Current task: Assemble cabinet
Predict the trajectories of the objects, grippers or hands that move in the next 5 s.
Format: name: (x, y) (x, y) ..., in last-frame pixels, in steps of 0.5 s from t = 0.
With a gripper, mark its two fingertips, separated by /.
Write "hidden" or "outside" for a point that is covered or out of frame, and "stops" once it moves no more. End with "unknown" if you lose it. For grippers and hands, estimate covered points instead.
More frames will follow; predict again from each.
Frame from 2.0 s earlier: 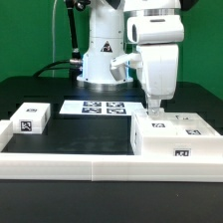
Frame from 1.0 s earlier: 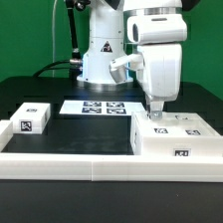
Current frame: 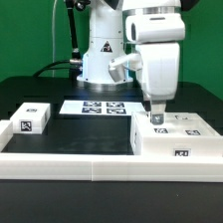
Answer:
gripper: (156, 122)/(149, 111) (144, 95)/(153, 91) (143, 97)/(159, 92) (139, 99)/(178, 95) (144, 100)/(187, 96) (149, 112)/(191, 110) (136, 116)/(178, 114) (135, 129)/(176, 128) (135, 132)/(176, 130) (143, 135)/(185, 133) (140, 136)/(182, 135)

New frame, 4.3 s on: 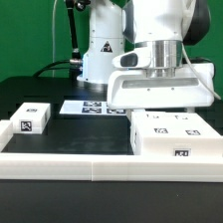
white cabinet door: (158, 124) (158, 124) (158, 124) (158, 123) (160, 119) (161, 115) (162, 112) (161, 111) (161, 108) stops
white cabinet door: (187, 125) (187, 125) (187, 125) (188, 123) (190, 119) (191, 115) (193, 112) (192, 112) (192, 109) stops
white cabinet body: (174, 133) (173, 133) (173, 133) (174, 132) (175, 128) (176, 124) (177, 121) (176, 120) (176, 116) (177, 115) (177, 114)
gripper: (140, 132)/(181, 131) (143, 136)/(184, 135) (144, 136)/(179, 135) (156, 136)/(166, 135) (161, 135)/(161, 135) (164, 118)/(165, 118) (166, 108)/(166, 108) (166, 103)/(166, 103) (167, 91)/(167, 91) (166, 89)/(166, 89) (169, 83)/(169, 83)

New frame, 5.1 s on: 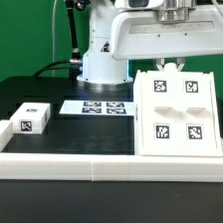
white cabinet door: (161, 109) (163, 110) (164, 113) (164, 117) (165, 126) stops
white cabinet door: (193, 109) (195, 111) (196, 113) (198, 118) (200, 127) stops
white cabinet body: (177, 114) (178, 115) (179, 116) (179, 118) (180, 123) stops
gripper: (169, 83)/(169, 83) (171, 76)/(172, 76) (172, 74)/(172, 74) (176, 72)/(177, 72) (177, 72)/(178, 72) (157, 74)/(198, 71) (146, 74)/(192, 71) (132, 81)/(176, 80) (100, 88)/(143, 87) (47, 94)/(89, 93) (15, 93)/(56, 93)

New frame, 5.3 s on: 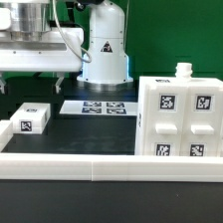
white cabinet door: (165, 126) (165, 126) (165, 126) (165, 126) (165, 126) (165, 126) (165, 126) (165, 126) (165, 126) (170, 125) (175, 125)
white cabinet door: (200, 127) (200, 127) (200, 127) (200, 127) (200, 127) (200, 127) (200, 127) (200, 127) (200, 127) (204, 127) (209, 127)
white cabinet body: (180, 123) (180, 123) (180, 123) (180, 123) (180, 123) (180, 123) (180, 123) (180, 123) (180, 123) (184, 122) (187, 122)
white cabinet top block: (31, 118) (31, 118) (31, 118) (32, 118) (34, 117) (62, 85) (94, 61) (142, 55) (155, 59) (164, 59) (168, 56)
gripper: (9, 93)/(50, 93) (10, 104)/(50, 104) (11, 115)/(50, 116) (18, 115)/(45, 116) (18, 115)/(46, 116) (35, 88)/(63, 87) (87, 52)/(119, 52) (131, 49)/(170, 51) (130, 51)/(170, 53) (153, 52)/(193, 55) (145, 50)/(184, 52)

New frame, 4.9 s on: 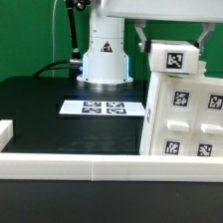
white cabinet door: (176, 124) (172, 128) stops
white cabinet door: (210, 126) (207, 128) stops
white cabinet body: (189, 121) (185, 124) stops
white cabinet top block: (174, 56) (164, 54) (183, 55) (193, 55) (195, 55) (192, 56) (193, 60) (193, 65) (193, 67) stops
gripper: (151, 51)/(190, 54) (135, 47)/(174, 49) (160, 50)/(200, 52) (174, 51)/(214, 53) (166, 52)/(207, 53) (169, 52)/(209, 53) (176, 53)/(216, 54) (168, 63)/(207, 64) stops

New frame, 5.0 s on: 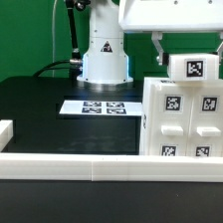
gripper: (169, 64)/(209, 64) (173, 65)/(210, 64) (181, 66)/(204, 63) (193, 66)/(197, 64) (199, 65)/(194, 65) (204, 48)/(201, 42) (201, 48)/(208, 40) (185, 49)/outside (179, 49)/outside (183, 46)/outside (193, 48)/(218, 49)

